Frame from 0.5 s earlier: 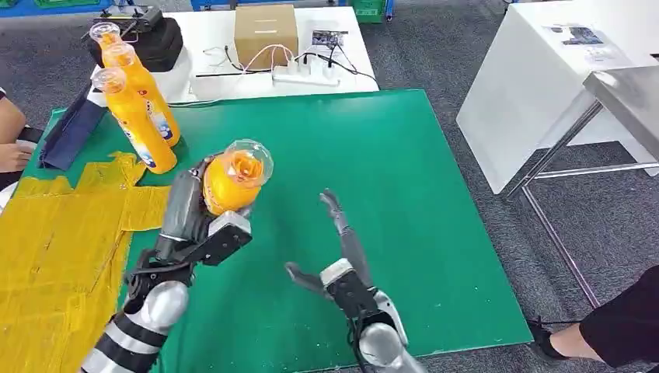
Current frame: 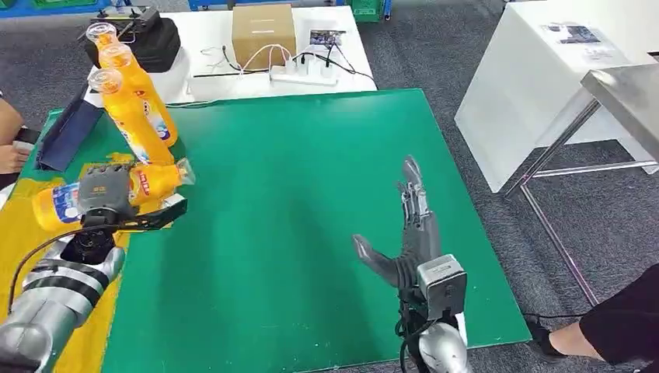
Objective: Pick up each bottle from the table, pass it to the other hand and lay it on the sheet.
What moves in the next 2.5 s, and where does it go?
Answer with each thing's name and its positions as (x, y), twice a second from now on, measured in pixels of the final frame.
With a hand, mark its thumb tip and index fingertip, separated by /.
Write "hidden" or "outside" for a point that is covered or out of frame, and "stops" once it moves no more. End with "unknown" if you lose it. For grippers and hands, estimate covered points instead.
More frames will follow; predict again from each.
orange drink bottle: (109, 193) (102, 218) (103, 219) (78, 197) (46, 172) (21, 152)
left robot hand: (140, 203)/(128, 169) (130, 228)/(121, 191) (147, 224)/(122, 174) (170, 241)/(145, 193) (193, 264)/(173, 222) (211, 283)/(196, 246)
right robot hand: (356, 238)/(407, 162) (358, 235)/(410, 158) (358, 234)/(410, 160) (362, 243)/(411, 173) (366, 255)/(413, 189) (370, 265)/(415, 202)
human hand: (27, 150)/(29, 157) (28, 150)/(30, 156) (27, 149)/(29, 156) (23, 162)/(31, 171) (18, 179)/(33, 191) (14, 192)/(35, 206)

